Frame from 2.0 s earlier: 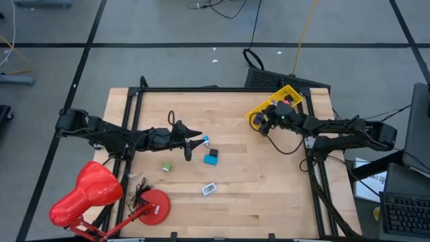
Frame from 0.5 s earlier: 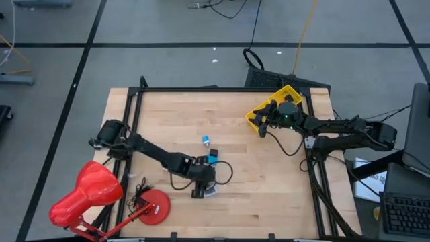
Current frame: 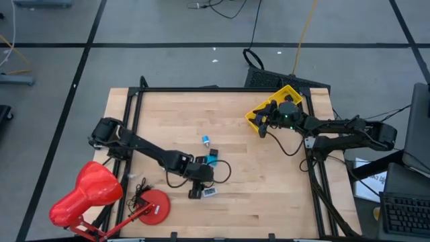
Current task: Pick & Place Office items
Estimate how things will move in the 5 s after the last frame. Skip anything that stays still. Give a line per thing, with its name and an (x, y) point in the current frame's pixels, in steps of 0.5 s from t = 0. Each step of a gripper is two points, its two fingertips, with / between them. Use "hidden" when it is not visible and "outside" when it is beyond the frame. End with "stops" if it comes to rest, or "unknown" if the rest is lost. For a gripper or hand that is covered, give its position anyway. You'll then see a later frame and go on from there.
white eraser with barcode: (209, 192) (212, 188) (217, 186) (218, 182) (219, 178) (219, 174) (216, 172) hidden hidden hidden hidden
black sharpener: (214, 153) (214, 153) (214, 153) (213, 153) (213, 153) (213, 152) (213, 150) (214, 143) (214, 143) hidden hidden
robot's left gripper: (209, 178)/(208, 186) (205, 176)/(204, 183) (206, 176)/(203, 183) (220, 178)/(216, 185) (221, 183)/(217, 190) (212, 169)/(211, 177) (212, 171)/(211, 179) (215, 159)/(213, 170) (216, 157)/(213, 167) (216, 160)/(214, 166) (226, 160)/(225, 166)

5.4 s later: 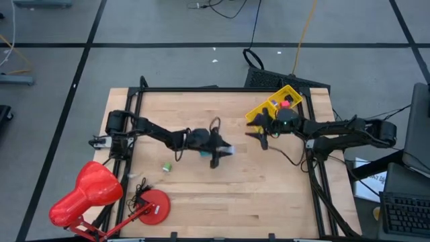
white eraser with barcode: (227, 150) (228, 156) (229, 162) (231, 162) (233, 160) (241, 141) (251, 118) (260, 114) (269, 114) (271, 116) hidden
robot's left gripper: (232, 147)/(232, 153) (236, 159)/(235, 163) (233, 161)/(233, 165) (237, 155)/(237, 158) (237, 154)/(238, 159) (230, 142)/(230, 147) (213, 138)/(215, 145) (204, 148)/(206, 152) (203, 148)/(205, 153) (201, 156)/(202, 160) (178, 172)/(180, 175)
robot's right gripper: (245, 133)/(246, 125) (238, 153)/(237, 144) (238, 161)/(235, 153) (237, 162)/(234, 153) (236, 159)/(235, 157) (237, 148)/(237, 146) (249, 120)/(250, 118) (265, 108)/(266, 106) (265, 110)/(269, 106) (257, 109)/(261, 105) (255, 112)/(258, 108)

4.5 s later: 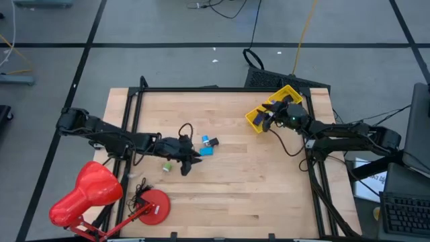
green and white sharpener: (167, 167) hidden hidden hidden hidden hidden hidden (221, 143) (226, 139) stops
robot's left gripper: (201, 156)/(202, 160) (178, 172)/(180, 175) (165, 165)/(168, 167) (162, 163)/(170, 169) (166, 165)/(173, 169) (168, 165)/(172, 168) (201, 159)/(203, 164) (222, 136)/(224, 141) (228, 138)/(229, 142) stops
robot's right gripper: (257, 109)/(261, 105) (255, 112)/(258, 108) (255, 111)/(258, 107) (255, 112)/(258, 107) (255, 111)/(258, 107) (255, 111)/(258, 107) (249, 124)/(251, 118) (242, 142)/(243, 133) (228, 146)/(230, 134) (227, 148)/(229, 138) (228, 146)/(228, 139)

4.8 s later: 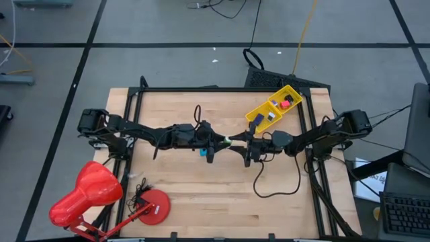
green and white sharpener: (227, 141) (230, 137) (235, 128) (267, 99) (279, 97) hidden hidden hidden hidden hidden hidden
robot's left gripper: (229, 139)/(230, 144) (225, 131)/(226, 140) (204, 133)/(204, 144) (194, 131)/(194, 140) (193, 131)/(193, 139) (193, 128)/(193, 135) (192, 127)/(193, 135) (202, 142)/(203, 151) (202, 135)/(205, 141) stops
robot's right gripper: (228, 146)/(228, 139) (227, 147)/(228, 140) (235, 131)/(237, 124) (264, 101)/(269, 97) (278, 99)/(283, 97) (277, 99)/(287, 96) (268, 99)/(277, 95) (262, 102)/(269, 96) stops

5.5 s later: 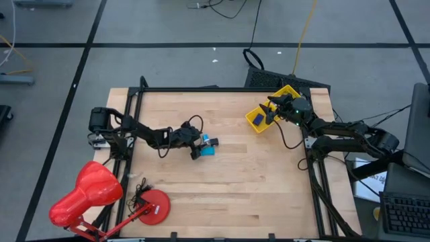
blue and white sharpener: (206, 139) (206, 139) (206, 139) (207, 138) (208, 136) (210, 133) (213, 136) (225, 145) (226, 147) (227, 144) (229, 141)
robot's left gripper: (203, 133)/(207, 144) (203, 133)/(207, 144) (204, 133)/(208, 142) (205, 136)/(208, 143) (207, 135)/(210, 141) (208, 132)/(211, 138) (213, 134)/(215, 139) (226, 144)/(226, 150) (227, 146)/(228, 151) (227, 147)/(227, 152) (222, 139)/(221, 148)
robot's right gripper: (260, 104)/(267, 97) (260, 104)/(267, 97) (260, 104)/(267, 97) (260, 104)/(267, 97) (260, 104)/(267, 98) (260, 104)/(267, 98) (250, 124)/(253, 114) (239, 147)/(239, 134) (225, 153)/(225, 139) (225, 153)/(224, 146) (225, 147)/(225, 142)

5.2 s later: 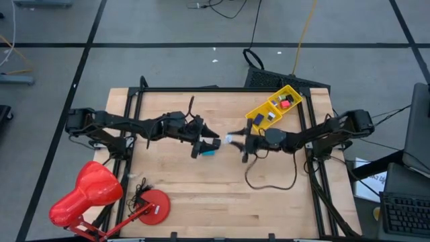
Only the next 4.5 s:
blue and white sharpener: (229, 139) (253, 112) (278, 102) (280, 105) hidden hidden (282, 109) stops
robot's left gripper: (219, 136)/(219, 147) (220, 137)/(219, 148) (220, 137)/(220, 148) (220, 137)/(220, 148) (218, 132)/(220, 145) (216, 137)/(219, 149) (216, 135)/(219, 147) (217, 138)/(219, 146) (218, 138)/(220, 144) (223, 135)/(225, 140)
robot's right gripper: (227, 140)/(227, 134) (255, 106)/(259, 102) (277, 103)/(281, 101) (277, 104)/(286, 100) (261, 107)/(266, 101) (254, 123)/(255, 113) (253, 124)/(255, 113) (253, 124)/(255, 114) (253, 125)/(254, 114) (247, 141)/(247, 129)

